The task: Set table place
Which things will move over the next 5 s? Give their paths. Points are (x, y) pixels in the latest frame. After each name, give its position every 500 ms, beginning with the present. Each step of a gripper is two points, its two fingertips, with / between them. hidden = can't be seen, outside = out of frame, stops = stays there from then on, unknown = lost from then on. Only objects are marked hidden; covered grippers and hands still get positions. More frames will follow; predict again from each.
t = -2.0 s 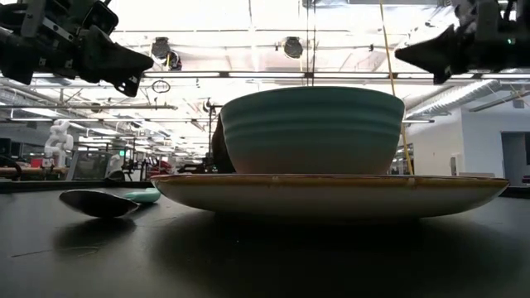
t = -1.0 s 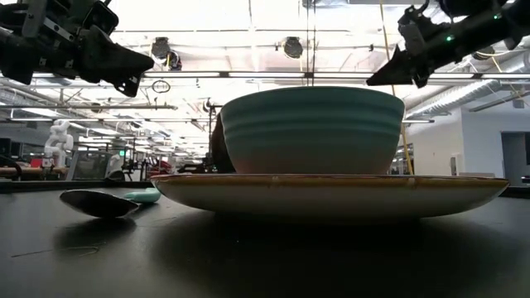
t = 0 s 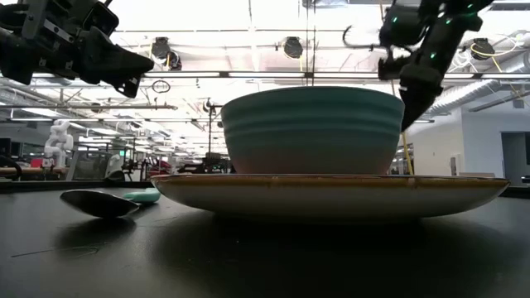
left gripper: (152, 65)/(152, 63) (152, 68)/(152, 66) (152, 71)/(152, 69) (153, 72)/(153, 69) (156, 75)/(156, 73) (158, 79)/(158, 76) (159, 79)/(159, 76) (159, 79)/(159, 76) (159, 80)/(159, 78) stops
right gripper: (400, 132)/(398, 131) (405, 142)/(403, 141) (410, 151)/(407, 151) (413, 152)/(410, 151) (416, 154)/(411, 153) (427, 164)/(416, 163) (437, 175)/(416, 174) (436, 180)/(413, 178) (436, 184)/(414, 182) (436, 187)/(417, 186) (436, 190)/(419, 190)

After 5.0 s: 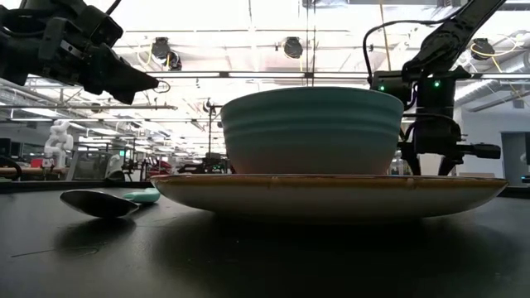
fork with teal handle: hidden hidden hidden (395, 170) hidden hidden (353, 84) (360, 75) (373, 58) (384, 65) (381, 67)
right gripper: (436, 190)/(419, 190) (422, 187)/(413, 186) (409, 181)/(406, 180) (398, 168)/(395, 167) (385, 154)/(382, 152) (373, 128)/(370, 126) (366, 102)/(363, 100) (368, 89)/(364, 86) (374, 69)/(372, 66) (381, 79)/(380, 76) (379, 80)/(377, 77)

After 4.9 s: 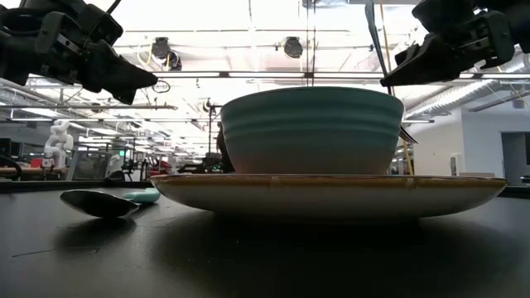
fork with teal handle: (385, 71) (367, 50) (369, 50) (372, 50) (387, 58) (411, 72) (434, 87) (437, 96) (435, 104) (432, 118) (429, 131)
right gripper: (383, 84)/(381, 81) (364, 63)/(363, 59) (368, 65)/(366, 61) (372, 68)/(369, 64) (382, 77)/(378, 73) (395, 91)/(391, 88) (409, 105)/(405, 102) (406, 110)/(401, 108) (398, 114)/(394, 111) (397, 128)/(393, 126) (396, 142)/(392, 139)

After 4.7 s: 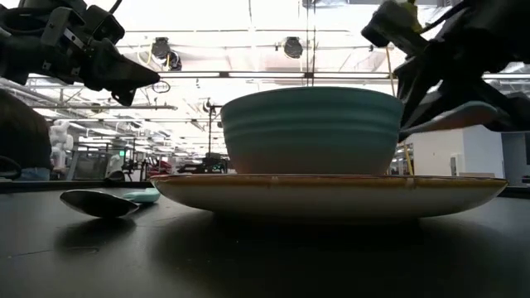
fork with teal handle: (431, 124) (428, 135) (426, 145) (425, 156) hidden hidden hidden hidden hidden hidden hidden
right gripper: (397, 135)/(393, 132) (396, 146)/(392, 144) (396, 157)/(391, 155) (394, 167)/(389, 166) (391, 176)/(386, 174) (388, 184)/(383, 182) (392, 186)/(385, 184) (396, 187)/(387, 185) stops

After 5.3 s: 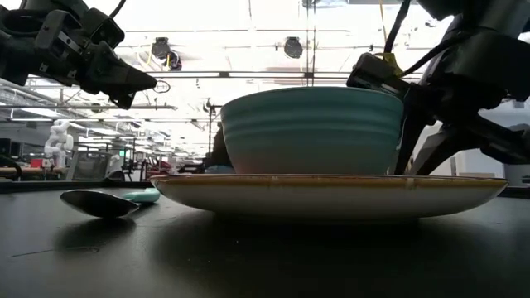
right gripper: (407, 183)/(396, 182) (411, 178)/(396, 176) (399, 118)/(393, 115) (406, 137)/(401, 135) (396, 77)/(393, 75) outside (409, 8)/(410, 6) (410, 16)/(411, 13) (412, 23)/(412, 21) (409, 44)/(410, 42) (407, 65)/(408, 63)

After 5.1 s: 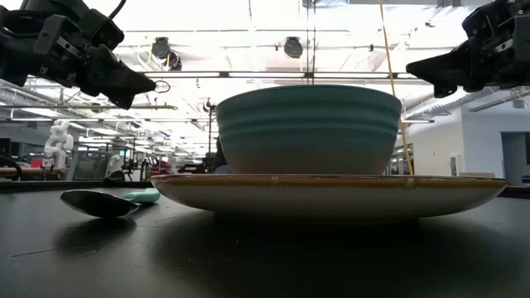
left gripper: (155, 87)/(155, 84) (148, 80)/(149, 78) (141, 73)/(143, 71) (127, 86)/(130, 83) (133, 119)/(136, 117) (115, 129)/(144, 133) (94, 152)/(155, 145) (130, 163)/(177, 144) (117, 176)/(165, 158) (104, 189)/(152, 172) (108, 193)/(154, 171)
right gripper: (407, 70)/(407, 67) (406, 70)/(407, 67) (406, 70)/(407, 68) (406, 70)/(407, 68) (406, 72)/(407, 69) (406, 72)/(407, 70) (406, 74)/(407, 72) (406, 77)/(407, 74) stops

